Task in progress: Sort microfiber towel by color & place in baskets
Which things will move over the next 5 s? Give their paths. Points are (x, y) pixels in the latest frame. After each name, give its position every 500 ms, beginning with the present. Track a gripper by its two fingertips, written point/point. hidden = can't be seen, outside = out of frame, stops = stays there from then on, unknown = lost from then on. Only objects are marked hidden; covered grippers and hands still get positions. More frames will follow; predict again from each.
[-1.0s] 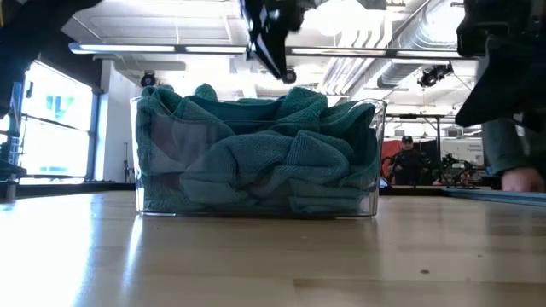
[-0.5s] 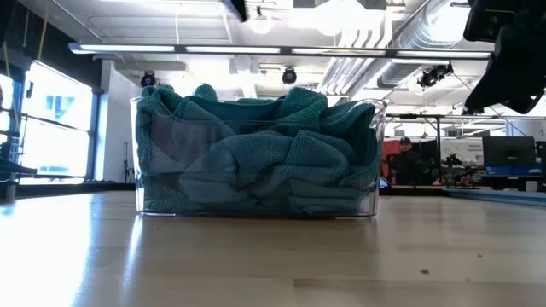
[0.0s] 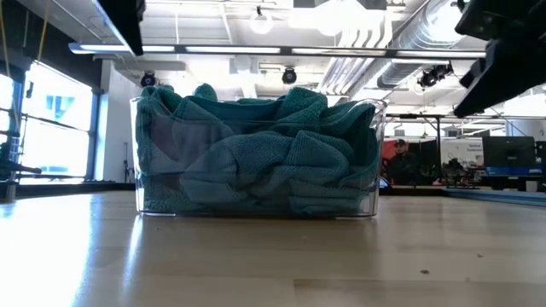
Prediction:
robot's left gripper: (144, 54)/(144, 54) (152, 87)/(152, 87) (153, 110)/(153, 110) (137, 103)/(137, 103) (133, 79)/(133, 79) (131, 66)/(131, 66) stops
robot's right gripper: (458, 115)/(458, 115) (412, 111)/(412, 111) (392, 101)/(392, 101) (390, 105)/(390, 105) (391, 106)/(391, 106) (391, 106)/(391, 106) (391, 106)/(391, 106) (391, 105)/(391, 105) (384, 83)/(384, 83) (402, 53)/(402, 53) (414, 47)/(414, 47)

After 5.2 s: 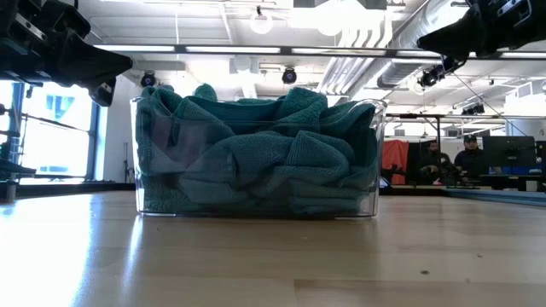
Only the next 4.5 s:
robot's right gripper: (418, 44)/(418, 44) (426, 59)/(426, 59) (429, 66)/(429, 66) (428, 75)/(428, 75) stops

